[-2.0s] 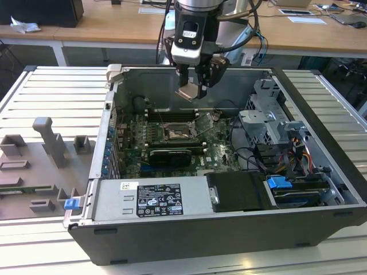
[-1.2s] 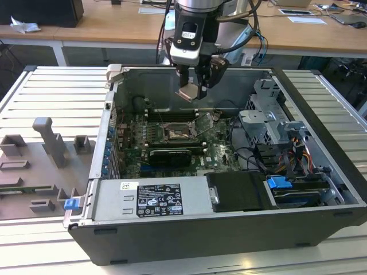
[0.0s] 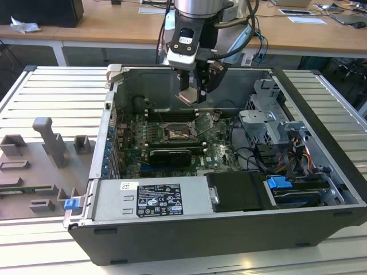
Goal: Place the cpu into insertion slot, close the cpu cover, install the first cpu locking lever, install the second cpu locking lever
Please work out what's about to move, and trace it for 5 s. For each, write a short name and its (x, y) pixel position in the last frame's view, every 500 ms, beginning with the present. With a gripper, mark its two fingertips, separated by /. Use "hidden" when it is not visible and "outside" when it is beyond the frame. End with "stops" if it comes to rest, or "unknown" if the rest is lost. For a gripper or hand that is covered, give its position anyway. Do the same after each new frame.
square silver cpu chip: (189, 96) (189, 100) (189, 102) (189, 103) (189, 104) (189, 105) (189, 106) (189, 108) (189, 109) stops
gripper: (200, 103)/(186, 93) (200, 107)/(187, 96) (199, 109)/(189, 98) (198, 111)/(190, 99) (198, 112)/(190, 100) (197, 113)/(191, 101) (197, 115)/(191, 102) (197, 117)/(191, 104) (196, 118)/(192, 105) (195, 120)/(192, 107) (195, 121)/(191, 109)

